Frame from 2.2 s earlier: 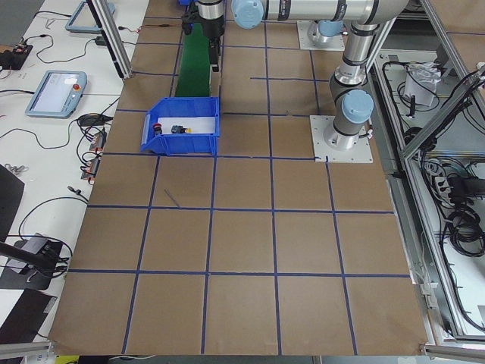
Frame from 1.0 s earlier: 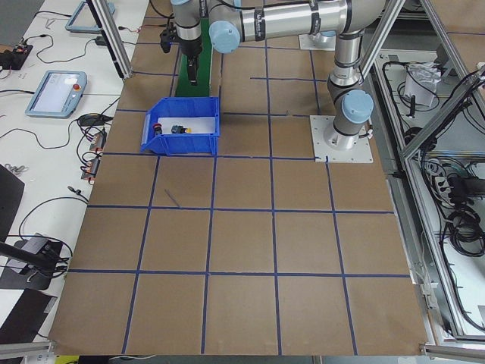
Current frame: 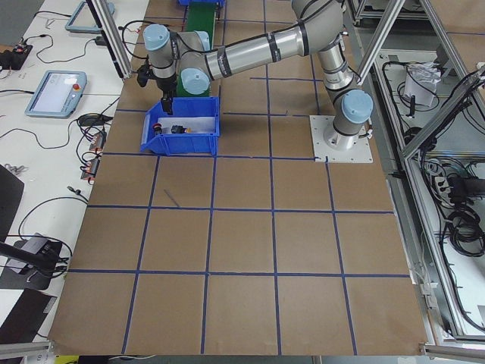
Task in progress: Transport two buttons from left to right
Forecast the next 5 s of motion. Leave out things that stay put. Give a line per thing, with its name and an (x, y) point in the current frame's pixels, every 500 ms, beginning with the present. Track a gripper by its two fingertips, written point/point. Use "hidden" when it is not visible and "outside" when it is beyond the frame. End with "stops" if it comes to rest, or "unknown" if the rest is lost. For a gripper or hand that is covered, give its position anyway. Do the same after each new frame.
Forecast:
yellow push button: (180, 130) (180, 130) (180, 130) (180, 128) (180, 126) (180, 124) (183, 108) (188, 89) stops
robot's left gripper: (170, 119)/(174, 102) (172, 129)/(175, 113) (176, 132)/(178, 118) (179, 135)/(182, 121) (180, 136)/(182, 124) (178, 131)/(180, 124) (178, 118)/(179, 111) (186, 89)/(187, 82) (191, 70)/(191, 64) (186, 78)/(187, 73) (187, 84)/(187, 78)

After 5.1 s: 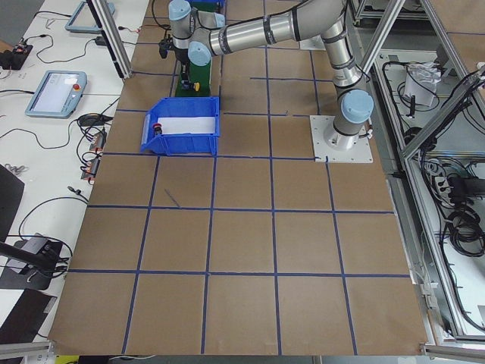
yellow push button: (190, 86) (194, 75) hidden hidden hidden hidden hidden hidden hidden hidden (196, 59)
robot's left gripper: (187, 84)/(187, 78) (183, 85)/(184, 71) (175, 101)/(179, 85) (171, 120)/(177, 104) (168, 124)/(180, 110) (162, 126)/(180, 117) (159, 126)/(178, 119) (158, 127)/(177, 120) (154, 127)/(173, 120) stops
robot's right gripper: outside outside outside outside outside outside outside outside outside (219, 2)/outside (214, 21)/(214, 11)

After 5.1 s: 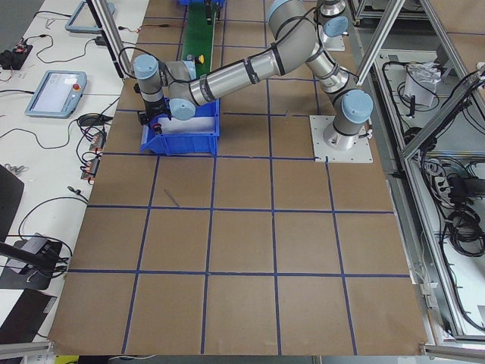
yellow push button: (196, 59) (196, 58) (196, 56) (196, 55) (196, 49) (195, 39) (194, 28) (193, 22) hidden hidden hidden
robot's left gripper: (151, 127)/(169, 120) (152, 128)/(170, 121) (153, 128)/(172, 120) (154, 129)/(172, 121) (154, 129)/(172, 121) (155, 129)/(171, 122) (158, 129)/(167, 125) (158, 125)/(166, 122) (159, 118)/(166, 115) (162, 116)/(171, 112) (164, 122)/(175, 117)
robot's right gripper: (213, 23)/(212, 13) (201, 38)/(204, 28) (196, 48)/(200, 38) (193, 52)/(197, 43) (190, 57)/(194, 47) (190, 58)/(192, 51) (188, 44)/(188, 39) (191, 11)/(189, 7) outside outside outside

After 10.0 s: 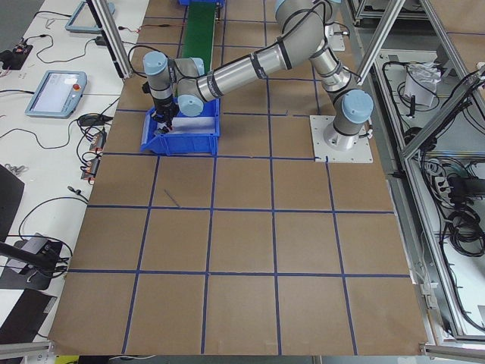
red push button: (164, 130) (164, 130) (164, 130) (164, 130) (164, 130) (163, 129) (159, 126) (164, 108) (170, 91) (175, 77) (183, 75)
robot's left gripper: (168, 126)/(171, 125) (168, 124)/(171, 123) (165, 127)/(175, 122) (165, 127)/(175, 122) (166, 128)/(174, 124) (169, 126)/(170, 125) (168, 122)/(169, 121) (171, 107)/(173, 107) (178, 87)/(179, 86) (183, 71)/(184, 70) (190, 66)/(191, 65)

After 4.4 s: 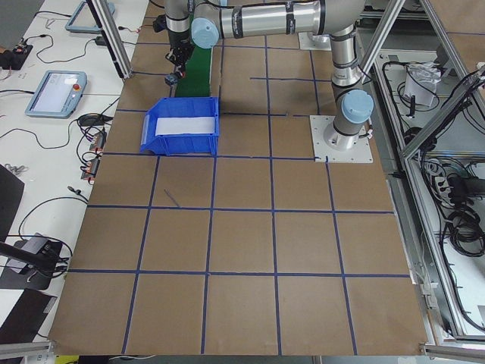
red push button: (174, 77) (181, 76) (187, 77) (190, 80) (190, 78) (190, 76) (190, 74) (190, 72) (190, 70) stops
robot's left gripper: (181, 74)/(182, 73) (189, 65)/(190, 65) (191, 71)/(192, 70) (190, 76)/(192, 73) (183, 77)/(192, 67) (183, 81)/(195, 69) (194, 70)/(207, 58) (203, 64)/(215, 52) (210, 66)/(221, 54) (211, 64)/(219, 51) (210, 62)/(216, 49)
robot's right gripper: outside outside outside outside outside outside outside outside outside (209, 1)/outside (207, 10)/(201, 2)

